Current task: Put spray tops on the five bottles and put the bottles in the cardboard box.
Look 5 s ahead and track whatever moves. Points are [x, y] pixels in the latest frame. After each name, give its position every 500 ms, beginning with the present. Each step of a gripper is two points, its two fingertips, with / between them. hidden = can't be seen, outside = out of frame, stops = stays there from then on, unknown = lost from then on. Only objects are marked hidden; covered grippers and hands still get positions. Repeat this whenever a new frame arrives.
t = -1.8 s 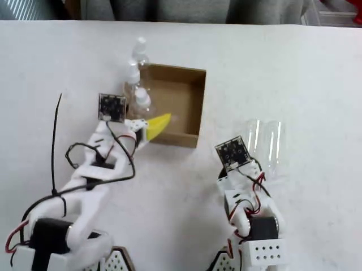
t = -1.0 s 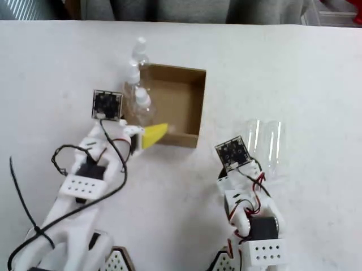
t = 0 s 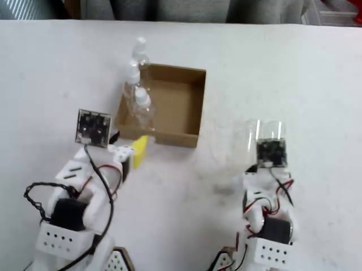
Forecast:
clear plastic bottle: [274, 148] [274, 148] [274, 148] [274, 148] [274, 148] [274, 148] [274, 148] [274, 148] [274, 148] [260, 156] [226, 176]
left gripper: [119, 132]/[148, 136] [142, 140]/[157, 143] [133, 149]/[140, 151] [77, 159]/[84, 160] [66, 161]/[72, 161] stops
right gripper: [251, 169]/[258, 168] [273, 173]/[279, 174] [287, 173]/[294, 174] [291, 166]/[298, 166] [294, 158]/[303, 159] [291, 138]/[307, 141] [274, 133]/[299, 133] [268, 133]/[294, 133] [265, 133]/[291, 134] [251, 145]/[273, 142] [220, 175]/[234, 163]

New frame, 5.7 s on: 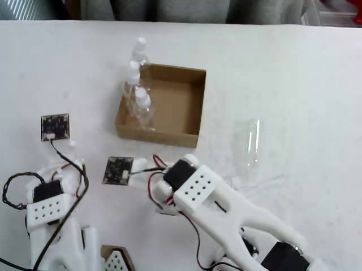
left gripper: [66, 161]/[72, 161] [66, 161]/[72, 161] [66, 161]/[72, 161] [73, 163]/[80, 165] [93, 170]/[97, 174] [124, 188]/[125, 199] [159, 198]/[153, 230] [180, 199]/[172, 243] [186, 196]/[182, 238] [191, 193]/[192, 232] [193, 191]/[196, 227]
right gripper: [176, 216]/[180, 191] [186, 199]/[195, 175] [196, 182]/[209, 160] [226, 182]/[242, 165] [289, 207]/[301, 203] [324, 226]/[332, 232] [320, 228]/[328, 235] [318, 228]/[326, 235] stops

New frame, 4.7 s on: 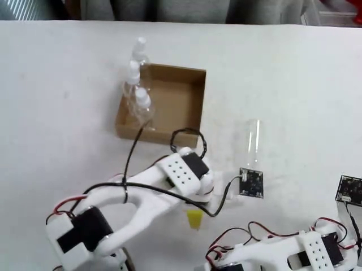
clear plastic bottle: [179, 207] [180, 204] [181, 201] [182, 199] [144, 178] [111, 174] [109, 173] stops
left gripper: [193, 192]/[196, 230] [192, 190]/[195, 225] [190, 189]/[194, 221] [189, 187]/[193, 216] [141, 165]/[160, 187] [105, 165]/[129, 180] [102, 163]/[125, 177] stops
right gripper: [316, 229]/[324, 235] [316, 229]/[324, 236] [316, 229]/[324, 236] [317, 229]/[325, 236] [311, 218]/[319, 223] [289, 190]/[299, 185] [253, 188]/[262, 174] [247, 188]/[253, 170] [242, 188]/[244, 166] [238, 189]/[238, 165] [238, 192]/[238, 169]

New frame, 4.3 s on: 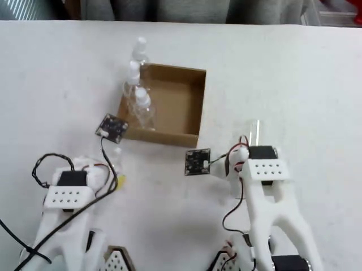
clear plastic bottle: [109, 173] [109, 173] [109, 173] [109, 173] [109, 173] [109, 173] [108, 168] [107, 160] [109, 152] [114, 145] [119, 138]
white spray top: [236, 183] hidden hidden hidden hidden hidden hidden hidden hidden hidden [174, 59]
white spray top: [241, 195] [243, 199] [245, 202] [246, 203] [246, 203] [246, 203] [246, 203] [246, 203] hidden hidden hidden
left gripper: [102, 163]/[125, 177] [102, 163]/[125, 177] [102, 163]/[125, 177] [102, 163]/[125, 177] [102, 163]/[125, 177] [102, 163]/[125, 177] [100, 158]/[124, 170] [98, 149]/[123, 158] [100, 141]/[127, 149] [104, 135]/[133, 141] [108, 128]/[139, 133]
right gripper: [238, 187]/[238, 163] [238, 191]/[238, 167] [238, 194]/[238, 172] [238, 194]/[238, 176] [238, 191]/[238, 178] [244, 173]/[249, 163] [256, 158]/[265, 151] [268, 152]/[280, 148] [250, 130]/[265, 127] [212, 99]/[231, 93] [175, 67]/[196, 60]

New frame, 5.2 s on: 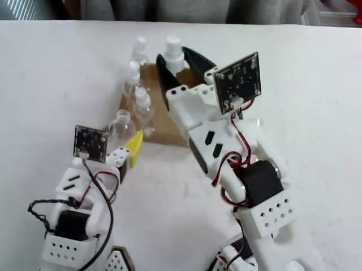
clear plastic bottle: [121, 135] [121, 136] [121, 137] [122, 137] [122, 137] [122, 137] [122, 137] [122, 137] [122, 137] [118, 131] [105, 125]
white spray top: [174, 59] [160, 57] [146, 55] [132, 53] [134, 64] [131, 80] [125, 100] [123, 108] [123, 110] [118, 103] [96, 96]
left gripper: [110, 125]/[142, 130] [110, 126]/[142, 130] [109, 126]/[142, 130] [109, 127]/[142, 130] [109, 127]/[142, 130] [109, 127]/[142, 132] [110, 127]/[142, 132] [110, 127]/[142, 131] [110, 126]/[143, 131] [107, 119]/[139, 121] [92, 111]/[125, 109]
right gripper: [159, 55]/[183, 47] [146, 51]/[169, 45] [132, 48]/[155, 44] [118, 45]/[141, 42] [121, 60]/[143, 58] [119, 79]/[139, 76] [113, 100]/[133, 96] [115, 112]/[143, 104] [123, 120]/[164, 104] [143, 133]/[181, 120] [131, 156]/[166, 139]

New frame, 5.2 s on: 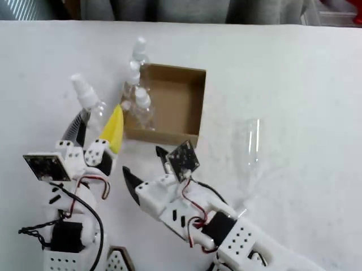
clear plastic bottle: [99, 122] [107, 129] [111, 134] [100, 132] [38, 131] [15, 125] [22, 116] [29, 109] [45, 108] [64, 116] [80, 123]
white spray top: [85, 93] [96, 101] [103, 106] [93, 104] hidden hidden [4, 101] [10, 88] [25, 85] [49, 93] [68, 101]
left gripper: [85, 108]/[119, 104] [95, 119]/[125, 116] [100, 126]/[128, 124] [88, 124]/[118, 120] [29, 124]/[49, 113] [0, 120]/[25, 104] [1, 112]/[36, 96] [9, 103]/[42, 90] [28, 101]/[57, 89] [50, 108]/[77, 98] [67, 115]/[94, 107]
right gripper: [124, 167]/[157, 146] [128, 171]/[160, 148] [133, 175]/[164, 150] [138, 173]/[170, 147] [140, 172]/[172, 147] [142, 171]/[174, 146] [145, 168]/[178, 145] stops

